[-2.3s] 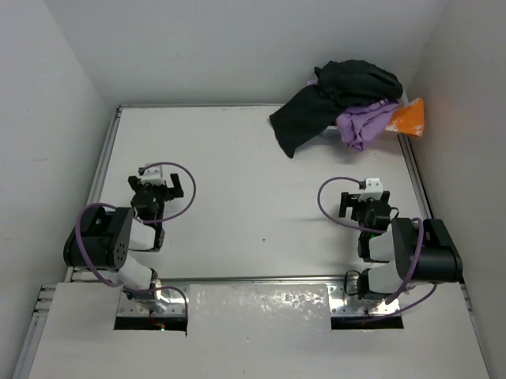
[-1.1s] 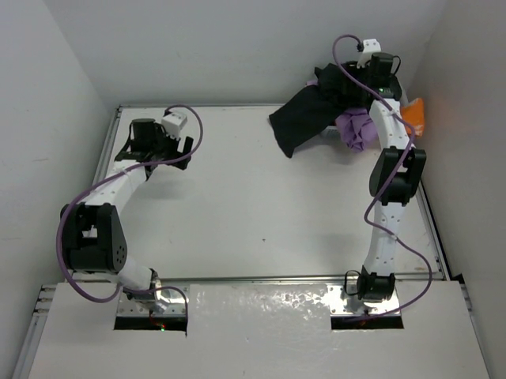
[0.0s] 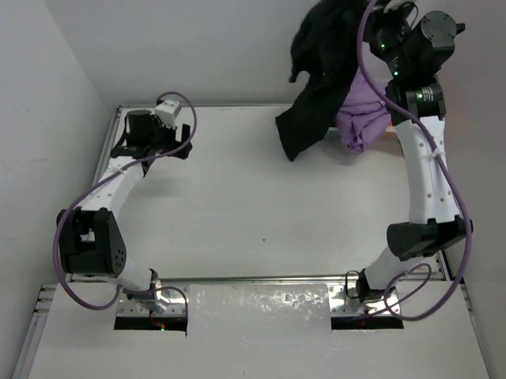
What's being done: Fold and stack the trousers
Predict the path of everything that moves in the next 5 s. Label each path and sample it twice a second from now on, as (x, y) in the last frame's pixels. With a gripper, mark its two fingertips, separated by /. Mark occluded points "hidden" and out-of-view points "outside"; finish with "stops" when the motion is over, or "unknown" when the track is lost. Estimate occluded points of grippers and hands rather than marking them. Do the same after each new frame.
black trousers: (323, 75) (252, 140) (230, 183) (237, 203) (234, 207) (229, 212) (225, 216) (219, 205) (188, 106) (206, 150) (241, 203)
robot's left gripper: (169, 139)/(190, 145) (91, 88)/(116, 84) (135, 132)/(154, 140) (169, 216)/(177, 237) (157, 225)/(157, 225) (130, 143)/(130, 143) (141, 150)/(141, 150) (124, 125)/(124, 125) (1, 25)/(1, 25) (21, 89)/(21, 89) (85, 213)/(85, 213)
robot's right gripper: outside (243, 29)/(243, 29) (284, 143)/(307, 144) (273, 122)/(296, 117) (286, 175)/(286, 175) (277, 220)/(292, 209) (289, 208)/(304, 205) (286, 197)/(286, 197) (316, 48)/(316, 48) (326, 134)/(326, 134) (351, 231)/(351, 231)

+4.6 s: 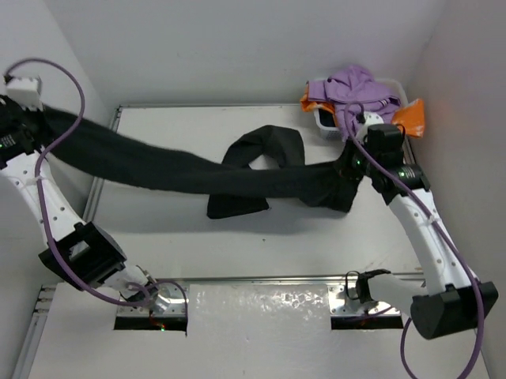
black trousers: (212, 167) (254, 219) (252, 222) (245, 224) (243, 224) (243, 219) (245, 214) (241, 217) stops
robot's left gripper: (41, 128)/(41, 128) (90, 227)/(91, 227) (71, 174)/(88, 181) (199, 173)/(215, 183) (214, 201)/(226, 210) (216, 191)/(216, 191) (155, 70)/(155, 70) (144, 194)/(148, 201) (83, 144)/(98, 149) (114, 182)/(132, 185) (127, 193)/(127, 193)
robot's right gripper: (336, 163)/(336, 163) (356, 238)/(359, 239) (369, 201)/(381, 206) (349, 185)/(365, 190) (351, 183)/(369, 188) (356, 184)/(356, 184) (362, 169)/(362, 169) (357, 177)/(357, 177) (356, 178)/(356, 178) (353, 169)/(371, 174) (355, 176)/(364, 179)

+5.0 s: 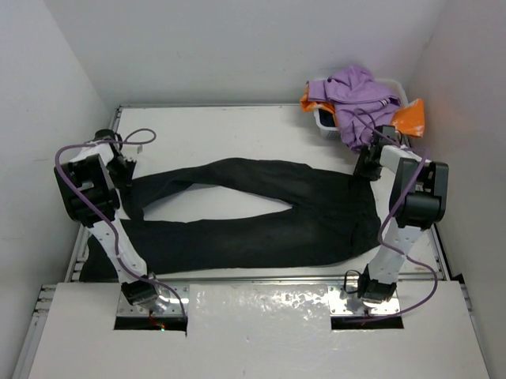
black trousers: (241, 218) (240, 207) (240, 202) (240, 203) (240, 204) (241, 202) (244, 197) (245, 197) (245, 197) (246, 196) (248, 190)
robot's left gripper: (127, 193)/(127, 193) (109, 141)/(109, 141) (108, 134)/(117, 136) (67, 143)/(92, 146) (82, 248)/(102, 245) (100, 248)/(107, 247) (100, 213)/(100, 213) (77, 211)/(94, 212) (98, 236)/(108, 254) (104, 239)/(104, 240) (88, 223)/(88, 223)
robot's right gripper: (357, 177)/(363, 179) (367, 167)/(367, 167) (362, 154)/(374, 158) (378, 155)/(403, 167) (367, 220)/(390, 234) (363, 243)/(367, 246) (369, 245)/(369, 245) (368, 242)/(368, 242) (369, 241)/(369, 241) (368, 241)/(368, 241) (377, 229)/(377, 229)

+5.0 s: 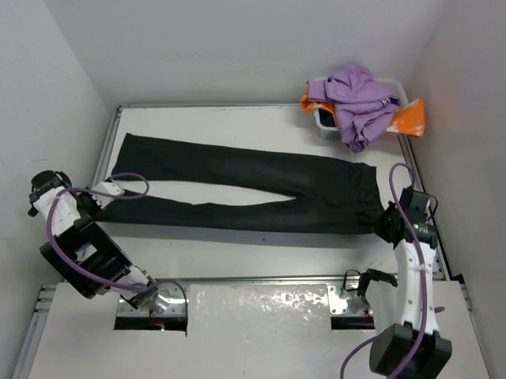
black trousers: (248, 189) (240, 193) (256, 185) (256, 181) (255, 178) (255, 178) (255, 178) (256, 174) (255, 182) stops
robot's left gripper: (89, 222)/(89, 222) (80, 195)/(80, 195) (111, 141)/(111, 141) (123, 129)/(123, 129) (130, 127)/(132, 128) (106, 121)/(122, 128) (140, 146)/(149, 150) (128, 163)/(136, 166) (126, 184)/(136, 186) stops
robot's right gripper: (376, 229)/(376, 229) (383, 223)/(383, 223) (382, 199)/(382, 199) (381, 193)/(381, 193) (377, 182)/(382, 184) (385, 154)/(397, 157) (347, 201)/(347, 201) (352, 187)/(352, 187) (373, 164)/(391, 178) (368, 191)/(379, 210) (377, 193)/(377, 194)

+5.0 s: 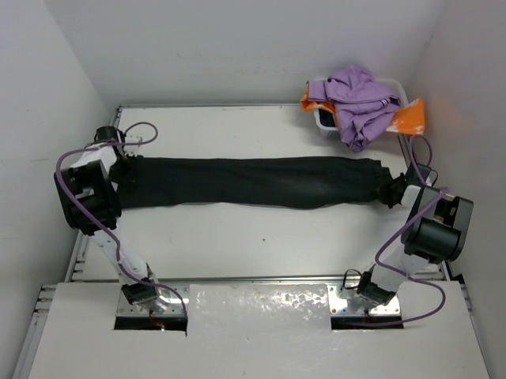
black trousers: (255, 182) (263, 188) (260, 191) (257, 194) (250, 196) (241, 196) (232, 196) (242, 195) (270, 200) (271, 202) (274, 204)
robot's left gripper: (125, 184)/(136, 186) (133, 169)/(144, 171) (147, 181)/(158, 182) (136, 178)/(153, 178) (138, 173)/(157, 174) (145, 176)/(145, 176) (112, 158)/(113, 158) (173, 134)/(173, 134) (241, 165)/(241, 165) (242, 178)/(242, 178) (259, 184)/(267, 190)
robot's right gripper: (376, 193)/(376, 193) (409, 185)/(409, 186) (342, 160)/(343, 160) (384, 186)/(384, 187) (387, 225)/(388, 225) (378, 227)/(393, 246) (391, 210)/(408, 228) (356, 206)/(373, 217) (350, 210)/(364, 218) (350, 203)/(365, 211) (351, 197)/(370, 206)

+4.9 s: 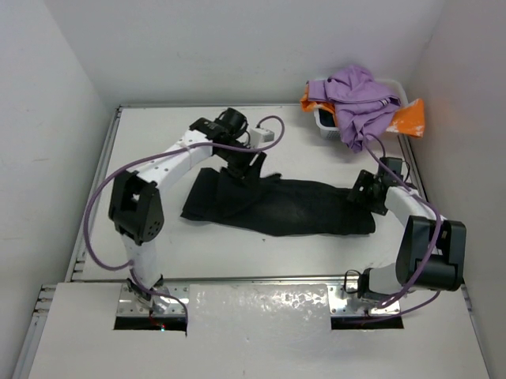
robot's left gripper: (252, 184)/(259, 188) (279, 175)/(283, 189) (179, 174)/(190, 176) (187, 182)/(201, 184) (202, 188)/(203, 188) (200, 188)/(200, 188) (198, 186)/(199, 186) (196, 185)/(199, 185) (194, 185)/(200, 186) stops
robot's right gripper: (350, 199)/(369, 208) (348, 173)/(364, 178) (263, 164)/(280, 166) (247, 176)/(263, 177) (258, 184)/(258, 184) (251, 237)/(254, 232) (279, 203)/(290, 203) (277, 204)/(287, 209) (280, 200)/(280, 200) (273, 175)/(273, 175) (281, 173)/(282, 173)

